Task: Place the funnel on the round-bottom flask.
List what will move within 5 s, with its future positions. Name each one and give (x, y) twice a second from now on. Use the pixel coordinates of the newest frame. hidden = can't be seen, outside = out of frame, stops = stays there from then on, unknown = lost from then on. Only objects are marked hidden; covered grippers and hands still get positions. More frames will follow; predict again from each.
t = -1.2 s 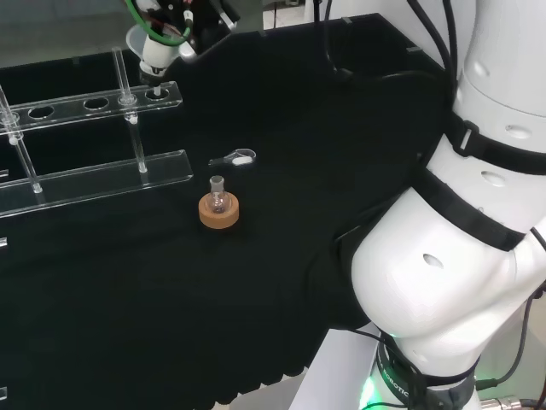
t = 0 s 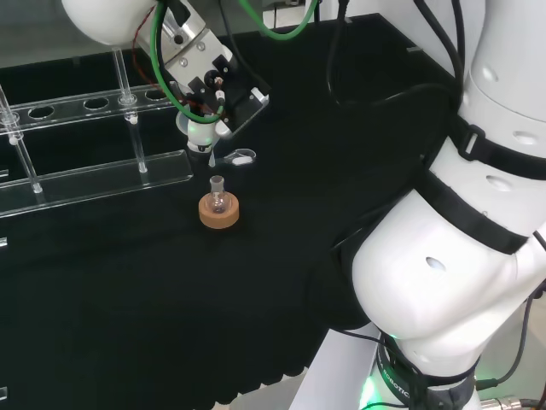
translucent white funnel: (200, 132) (201, 137) (203, 141) (207, 145) (210, 149) (212, 154) (212, 159) (212, 162) stops
robot's hand: (205, 129) (204, 134) (207, 142) (209, 143) (211, 147) (214, 153) (214, 159) (215, 163) (221, 160) (222, 159) (218, 156)

